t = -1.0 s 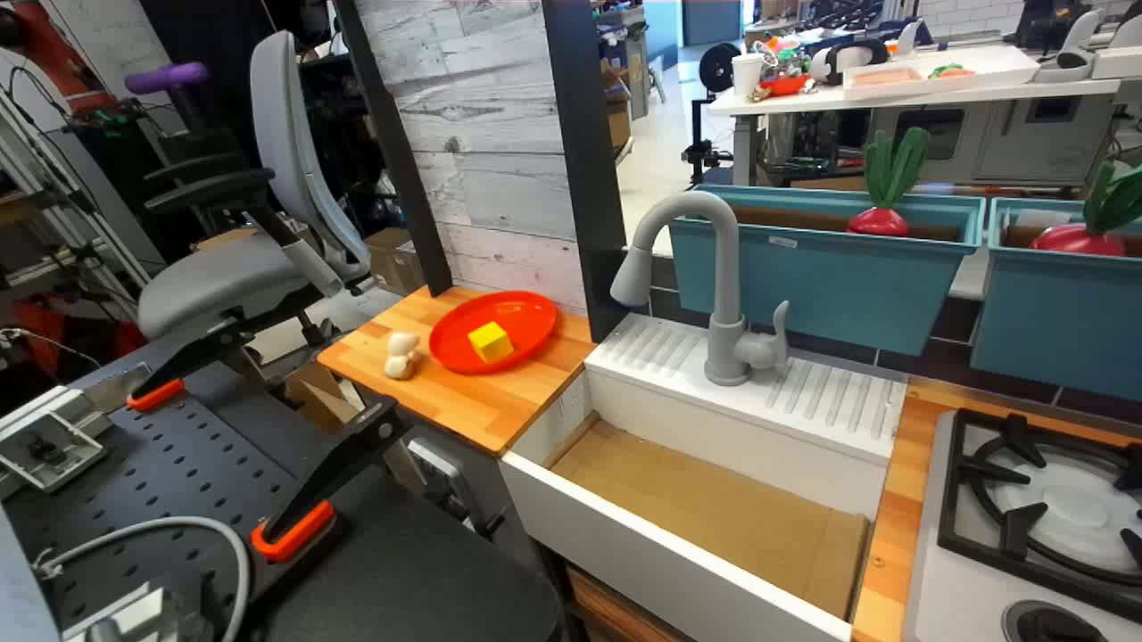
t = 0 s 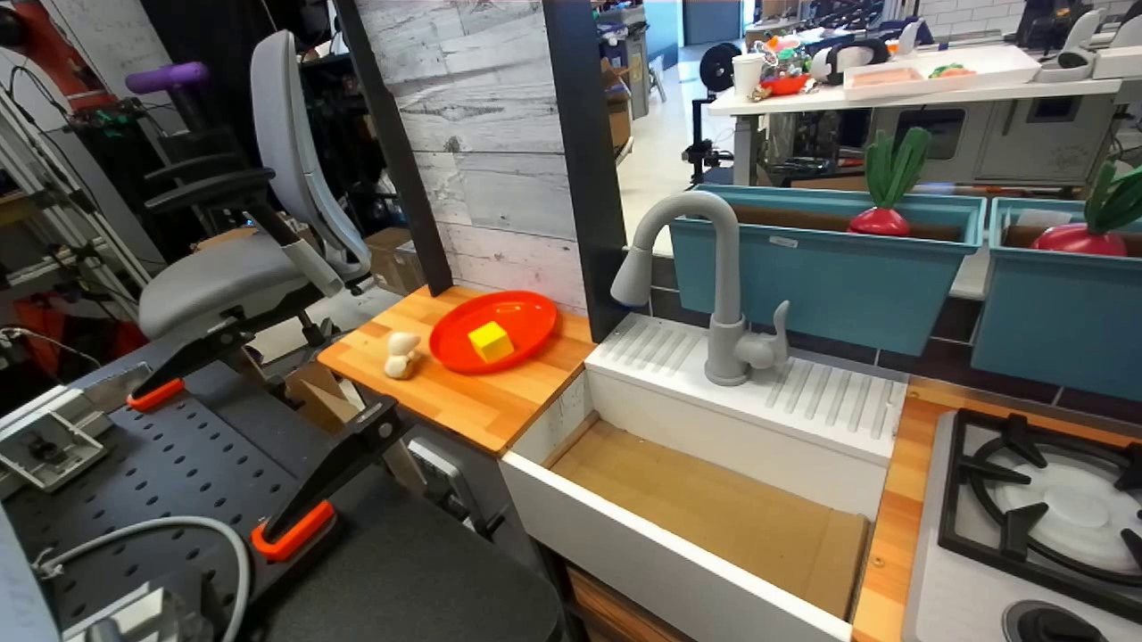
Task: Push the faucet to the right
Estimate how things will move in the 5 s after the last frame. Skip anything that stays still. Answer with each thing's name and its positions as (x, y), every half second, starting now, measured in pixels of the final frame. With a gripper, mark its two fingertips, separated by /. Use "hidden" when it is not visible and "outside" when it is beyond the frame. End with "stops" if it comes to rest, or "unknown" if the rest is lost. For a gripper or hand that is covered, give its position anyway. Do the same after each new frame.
gripper: outside (514, 54)/(458, 34) (520, 71)/(465, 49) (567, 130)/(516, 103) (607, 226)/(563, 190) (635, 247)/(594, 211) (659, 241)/(626, 213) (661, 242)/(650, 232) (667, 255)/(652, 246) (687, 260)/(667, 255) (708, 263)/(666, 255)

